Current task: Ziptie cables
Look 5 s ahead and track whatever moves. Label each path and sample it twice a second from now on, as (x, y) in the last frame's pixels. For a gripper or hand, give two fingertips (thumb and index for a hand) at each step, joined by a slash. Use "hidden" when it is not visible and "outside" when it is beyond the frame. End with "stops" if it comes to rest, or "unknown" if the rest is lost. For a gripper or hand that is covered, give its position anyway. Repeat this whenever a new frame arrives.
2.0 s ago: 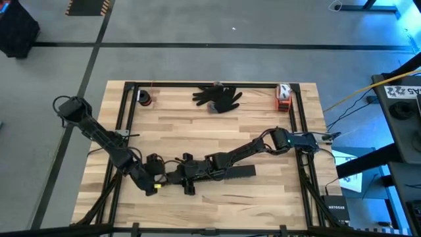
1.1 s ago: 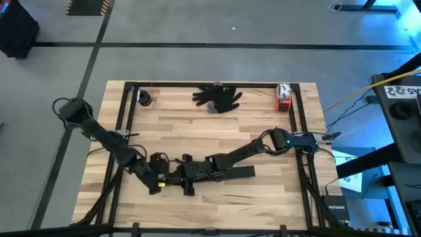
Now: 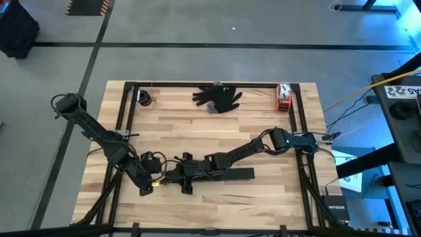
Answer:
black slotted cable duct: (210, 175) (210, 174) (210, 172) (209, 172) (209, 171) (209, 171) (209, 171) (209, 171) (208, 171) (207, 170) (206, 165)
robot's left gripper: (159, 173)/(159, 183) (158, 170)/(160, 182) (162, 173)/(165, 187) (165, 172)/(168, 186) (160, 168)/(161, 184) (161, 166)/(163, 181) (164, 167)/(165, 182) (166, 171)/(167, 183) (167, 172)/(167, 181) stops

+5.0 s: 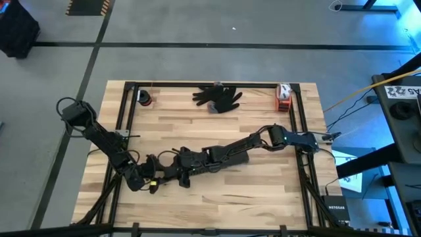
black zip tie: (155, 179) (155, 178) (153, 173) (151, 169) (149, 166) stops
gloved hand on the left: outside outside outside outside outside outside outside (29, 81)/(32, 90) (38, 109)/(36, 116) (87, 73)/(82, 80) (163, 28)/(160, 36)
robot's left gripper: (168, 171)/(169, 181) (167, 171)/(169, 182) (167, 171)/(168, 182) (164, 173)/(163, 185) (161, 167)/(158, 180) (163, 144)/(161, 157) (160, 125)/(161, 137) (156, 121)/(157, 133) (156, 122)/(158, 133) (155, 114)/(158, 125) (155, 113)/(158, 123)
robot's right gripper: (170, 177)/(171, 166) (170, 170)/(172, 156) (174, 171)/(175, 163) (175, 171)/(175, 163) (175, 171)/(175, 163) (174, 147)/(175, 138) (195, 117)/(197, 110) (211, 113)/(213, 107) (224, 107)/(224, 106) (235, 104)/(235, 104) (254, 109)/(254, 109)

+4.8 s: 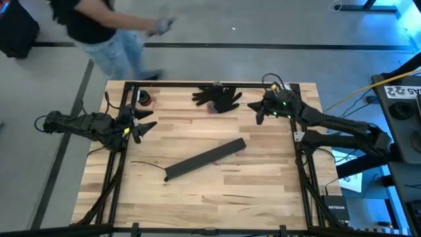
gloved hand on the left: (173, 19)/(170, 28) (147, 42)/(145, 48) (223, 22)/(222, 29) outside outside outside outside outside outside outside outside
robot's right gripper: (247, 105)/(247, 105) (256, 118)/(256, 118) (258, 118)/(258, 118) (265, 118)/(265, 118) stops

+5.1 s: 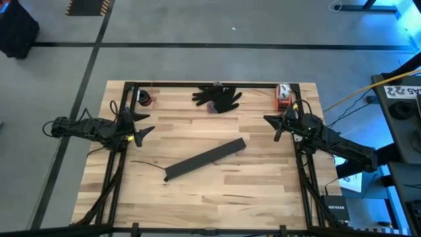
robot's left gripper: (151, 116)/(155, 127) (151, 116)/(155, 127) (151, 116)/(155, 127) (150, 115)/(155, 126) (152, 115)/(157, 124) (163, 130)/(162, 143) (162, 121)/(164, 134) (161, 118)/(164, 130) stops

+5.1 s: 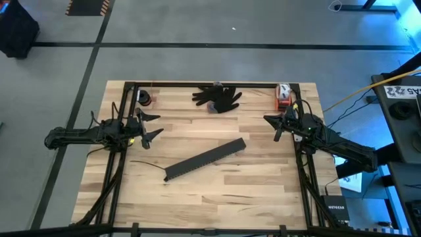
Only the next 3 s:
gloved hand on the left: outside outside outside outside outside (216, 4)/(211, 13) (164, 23)/(157, 31)

